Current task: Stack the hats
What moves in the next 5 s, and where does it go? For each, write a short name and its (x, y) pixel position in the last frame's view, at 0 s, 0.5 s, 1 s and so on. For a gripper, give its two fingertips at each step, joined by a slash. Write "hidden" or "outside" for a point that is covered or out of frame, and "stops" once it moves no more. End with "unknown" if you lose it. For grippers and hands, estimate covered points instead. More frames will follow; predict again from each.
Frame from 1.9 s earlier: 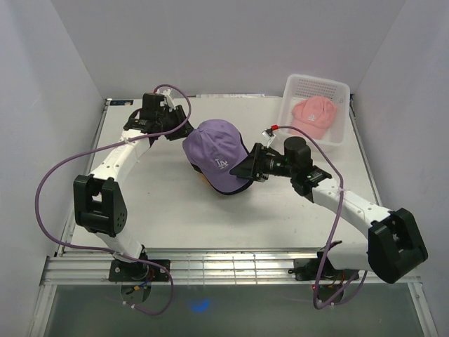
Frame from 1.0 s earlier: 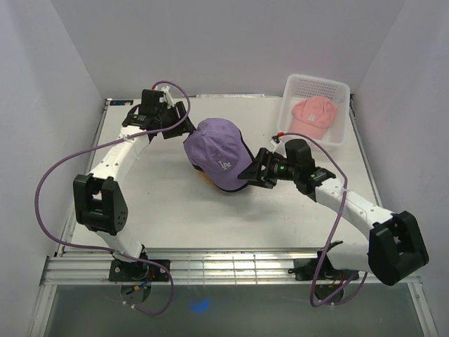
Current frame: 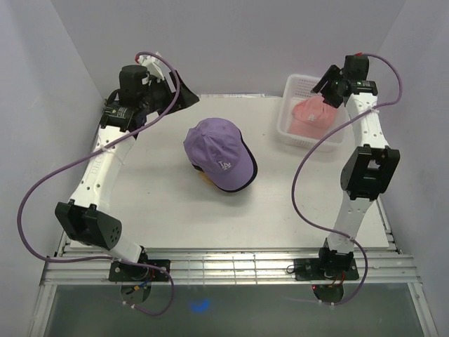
pink cap: (313, 117) (312, 117) (312, 117) (316, 103) (324, 76) (279, 88) (232, 103) (205, 123) (210, 138) (214, 146) (215, 148)
robot's left gripper: (181, 104)/(198, 98) (188, 107)/(205, 102) (191, 109)/(208, 105) (192, 110)/(209, 105) (191, 111)/(209, 107) (196, 108)/(212, 102) (185, 93)/(199, 84) (178, 90)/(192, 80) (177, 92)/(191, 83) (181, 107)/(194, 98) (186, 116)/(194, 110)
robot's right gripper: (311, 92)/(323, 101) (314, 113)/(324, 120) (317, 115)/(322, 119) (321, 102)/(321, 102) (329, 70)/(329, 70) (297, 49)/(297, 49) (234, 70)/(234, 70) (208, 110)/(208, 110) (215, 125)/(215, 125) (222, 142)/(223, 143) (227, 140)/(233, 143)

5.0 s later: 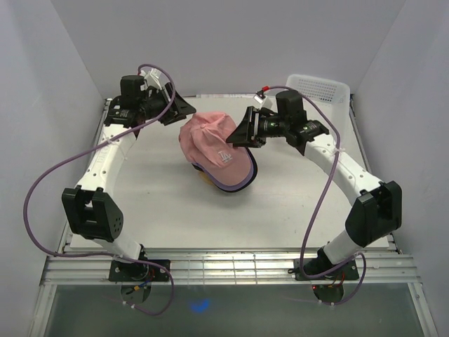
robot's left gripper: (186, 115)/(195, 110) (188, 115)/(189, 115) (190, 119)/(190, 119) (171, 101)/(178, 97) (186, 121)/(192, 114) (188, 113)/(193, 107) (189, 114)/(193, 107) (192, 115)/(196, 109) (193, 119)/(197, 113) (197, 115)/(197, 115) (198, 119)/(198, 119)
robot's right gripper: (226, 140)/(232, 143) (226, 152)/(234, 154) (230, 154)/(240, 156) stops

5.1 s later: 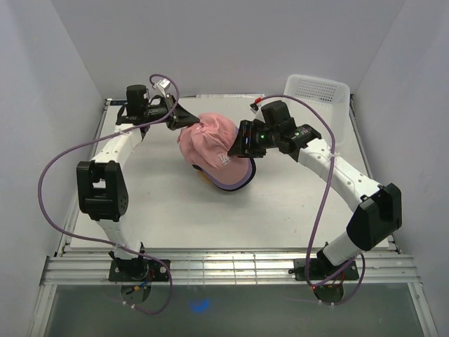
robot's left gripper: (199, 120)/(199, 120) (201, 116)/(201, 116) (201, 115)/(201, 115) (202, 115)/(202, 115) (203, 116)/(203, 116) (203, 115)/(203, 115) (204, 115)/(204, 115) (204, 115)/(204, 115) (203, 117)/(203, 117) (187, 119)/(193, 113) (159, 112)/(161, 105)
robot's right gripper: (229, 154)/(238, 155) (232, 157)/(241, 158) (244, 129)/(254, 132) (232, 119)/(238, 124) (231, 116)/(234, 120) (230, 118)/(234, 122) (231, 121)/(231, 121) (234, 127)/(234, 127) (237, 128)/(237, 128) (240, 129)/(240, 129) (241, 130)/(241, 130)

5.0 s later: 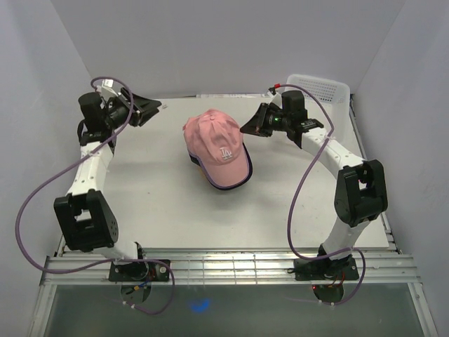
robot's left gripper: (158, 109)/(161, 102) (174, 142)/(175, 135) (185, 146)/(186, 141) (186, 147)/(186, 142) (191, 148)/(191, 143) (191, 146)/(191, 144) (191, 146)/(191, 146) (190, 146)/(190, 146) (189, 145)/(189, 145) (184, 136)/(187, 131) (181, 125)/(184, 119)
robot's right gripper: (241, 130)/(241, 130) (242, 131)/(242, 131) (242, 131)/(242, 131) (242, 131)/(242, 131) (242, 131)/(242, 131) (242, 131)/(242, 131) (242, 131)/(242, 131) (242, 135)/(242, 135) (245, 140)/(245, 140) (247, 144)/(251, 146) (249, 132)/(255, 135)

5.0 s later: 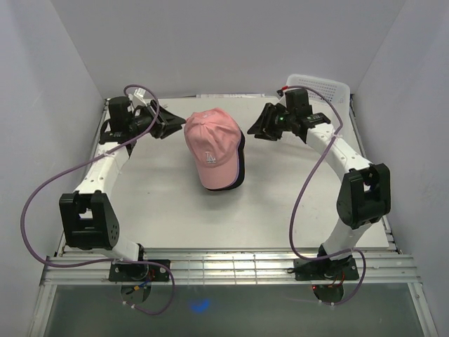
robot's left gripper: (181, 126)/(184, 120) (191, 118)/(195, 114) (208, 152)/(210, 150) (218, 161)/(220, 160) (219, 165)/(221, 164) (218, 171)/(220, 169) (215, 167)/(219, 165) (215, 148)/(220, 146) (201, 120)/(206, 118) (181, 135)/(187, 134) unknown
robot's right gripper: (248, 132)/(254, 136) (243, 120)/(250, 124) (208, 101)/(213, 104) (205, 111)/(210, 114) (206, 111)/(211, 114) (209, 111)/(213, 114) (210, 110)/(214, 113) (223, 95)/(229, 101) (244, 100)/(253, 107) (281, 148)/(298, 151) unknown

